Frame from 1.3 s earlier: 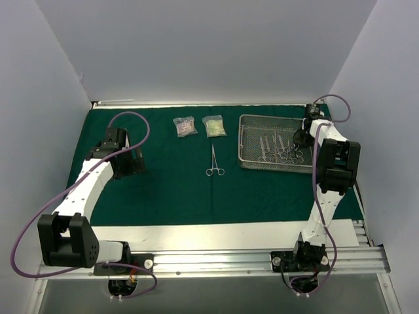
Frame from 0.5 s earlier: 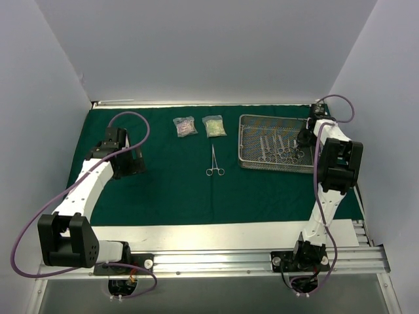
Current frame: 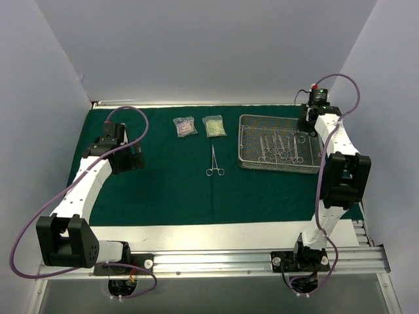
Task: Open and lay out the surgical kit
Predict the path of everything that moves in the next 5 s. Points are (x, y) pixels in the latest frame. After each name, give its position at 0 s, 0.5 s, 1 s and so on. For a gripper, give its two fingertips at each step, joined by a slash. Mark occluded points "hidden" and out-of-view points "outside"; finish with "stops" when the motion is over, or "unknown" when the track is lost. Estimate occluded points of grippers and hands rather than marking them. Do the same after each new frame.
long steel forceps: (306, 128) (269, 139) (233, 149) (197, 160) stops
right gripper: (303, 129)/(306, 130) (267, 140)/(270, 140) (231, 151)/(234, 151) (195, 161)/(199, 161) (194, 162)/(197, 162) (193, 163)/(197, 163) (192, 160)/(199, 160) (208, 148)/(214, 148) (252, 139)/(259, 140) (274, 140)/(280, 142) (275, 146)/(280, 147)

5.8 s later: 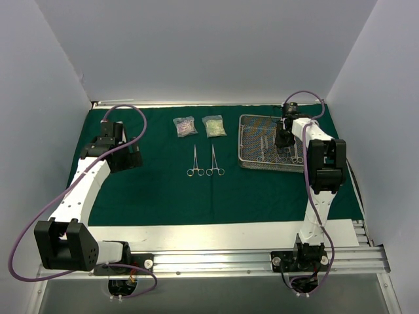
small steel forceps: (276, 147) (276, 147) (274, 146) (273, 145) (275, 139) (257, 131) (214, 138) (179, 156) (172, 162) stops
right gripper: (275, 147)/(280, 147) (275, 147)/(278, 147) (273, 147)/(275, 148) (271, 146)/(274, 147) (273, 141)/(276, 141) (256, 133)/(259, 134) (214, 140)/(217, 140) (179, 157)/(181, 157) (171, 164)/(174, 164) stops

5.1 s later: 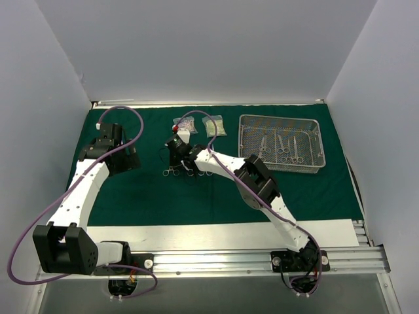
small steel forceps: (289, 151) (289, 151) (289, 151) (289, 151) (289, 151) (289, 151) (289, 149) (290, 145) (290, 140) (267, 129) (223, 138)
left gripper: (122, 146)/(133, 144) (122, 146)/(133, 144) (122, 146)/(132, 144) (120, 145)/(131, 142) (120, 146)/(131, 142) (121, 146)/(131, 143) (121, 147)/(132, 143) (121, 147)/(132, 143) (121, 146)/(132, 143) (124, 139)/(136, 136) (156, 133)/(167, 131)
right gripper: (170, 165)/(174, 165) (168, 165)/(175, 165) (176, 145)/(182, 146) (241, 129)/(248, 131) (284, 138)/(290, 141) (289, 149)/(295, 151) (288, 151)/(293, 152) (289, 147)/(292, 148) (290, 141)/(292, 142) (267, 131)/(269, 132) (222, 137)/(225, 138)

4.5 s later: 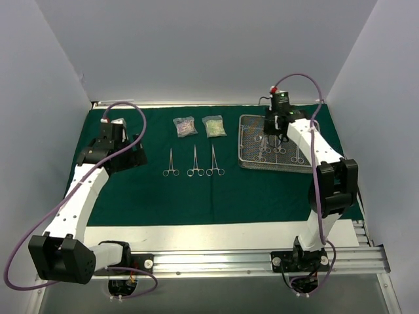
small steel forceps: (264, 128) (219, 138) (202, 144) (200, 145) (199, 146) (197, 146) (195, 146) (195, 146) (172, 150) (156, 156) (154, 165)
left gripper: (124, 138)/(137, 135) (158, 133)/(169, 131) (174, 134)/(182, 135) (183, 137)/(189, 141) (189, 140)/(193, 145) (191, 141)/(194, 147) (193, 143)/(194, 148) (193, 146)/(194, 148) (167, 149)/(169, 151) (150, 157)/(151, 158) (147, 168)/(149, 169)
right gripper: (264, 131)/(266, 132) (219, 137)/(222, 138) (202, 142)/(205, 142) (199, 143)/(202, 143) (198, 143)/(201, 143) (196, 143)/(199, 143) (195, 143)/(197, 143) (193, 144)/(198, 143) (189, 149)/(197, 144) (195, 151)/(205, 146) (208, 150)/(220, 148)

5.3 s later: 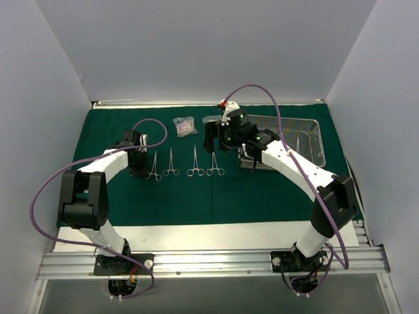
left gripper: (147, 171)/(149, 173) (145, 168)/(147, 169) (145, 167)/(148, 169) (145, 167)/(148, 169) (145, 167)/(150, 169) (142, 164)/(149, 165) (130, 146)/(140, 145) (117, 129)/(129, 127) (119, 134)/(131, 132) stops
right gripper: (209, 152)/(221, 150) (209, 152)/(221, 150) (209, 152)/(221, 150) (208, 152)/(221, 150) (208, 152)/(221, 150) (209, 152)/(221, 150) (234, 142)/(245, 142) (272, 133)/(283, 136) (287, 142)/(296, 145) (294, 149)/(300, 150) (294, 151)/(298, 151)

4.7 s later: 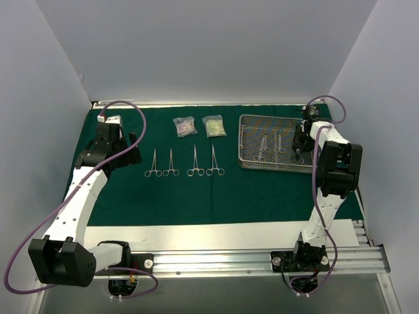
steel surgical scissors: (297, 151) (295, 150) (297, 149) (283, 153) (254, 174) (234, 193) (240, 202) (247, 201) stops
left gripper: (120, 135)/(132, 133) (121, 135)/(133, 133) (122, 133)/(134, 132) (121, 126)/(133, 124) (123, 123)/(134, 121) stops
right gripper: (294, 150)/(299, 151) (294, 151)/(297, 152) (296, 149)/(299, 150) (282, 153)/(284, 153) (252, 173)/(255, 173) (233, 192)/(236, 192) (238, 200)/(241, 200) (246, 201)/(249, 201) (247, 198)/(252, 198) (244, 191)/(250, 191) (241, 179)/(248, 179)

